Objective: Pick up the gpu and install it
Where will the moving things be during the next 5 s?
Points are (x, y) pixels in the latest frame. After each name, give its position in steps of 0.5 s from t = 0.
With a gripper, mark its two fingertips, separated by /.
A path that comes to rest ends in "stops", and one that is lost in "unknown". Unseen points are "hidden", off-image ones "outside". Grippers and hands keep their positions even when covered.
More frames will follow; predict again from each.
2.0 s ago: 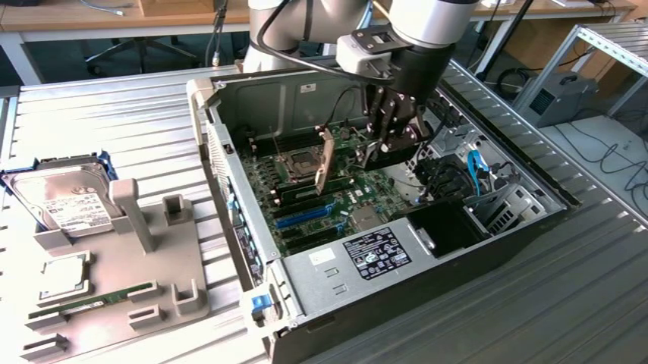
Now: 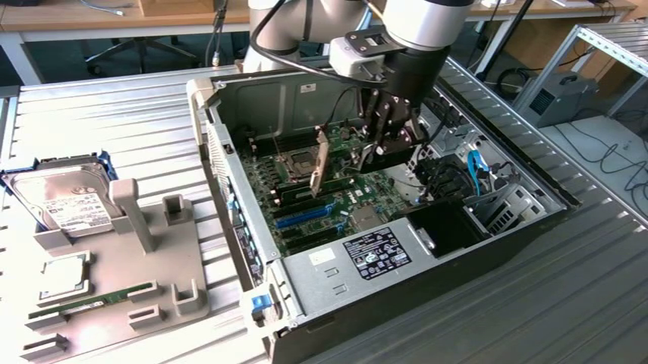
graphics card with metal bracket: (364, 158) (364, 158) (362, 158) (359, 158) (357, 160) (355, 162) (353, 164) (351, 166) (341, 172) (330, 179) (328, 181)
gripper: (369, 150)/(375, 159) (369, 151)/(374, 159) (369, 151)/(374, 160) (365, 152)/(369, 161) (362, 154)/(367, 162) (360, 154)/(365, 163) (359, 155)/(364, 164) (355, 158)/(360, 166) (339, 165)/(344, 173) (331, 173)/(335, 182) (331, 174)/(335, 183)

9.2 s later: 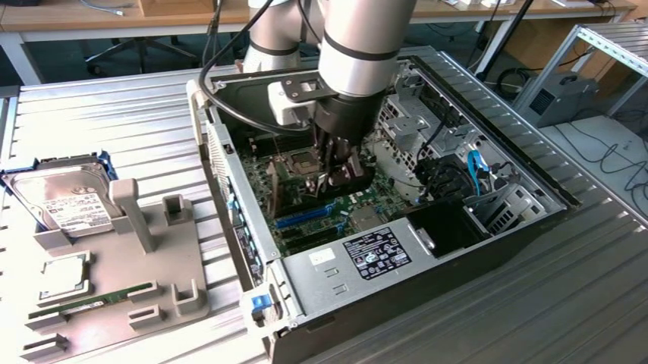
graphics card with metal bracket: (323, 186) (321, 186) (319, 187) (316, 188) (313, 190) (310, 192) (307, 194) (304, 196) (303, 197) stops
gripper: (326, 179)/(330, 188) (325, 180)/(330, 189) (322, 180)/(326, 189) (319, 183)/(324, 191) (315, 185)/(320, 194) (311, 188)/(315, 196) (309, 190)/(313, 198) (307, 191)/(311, 200) stops

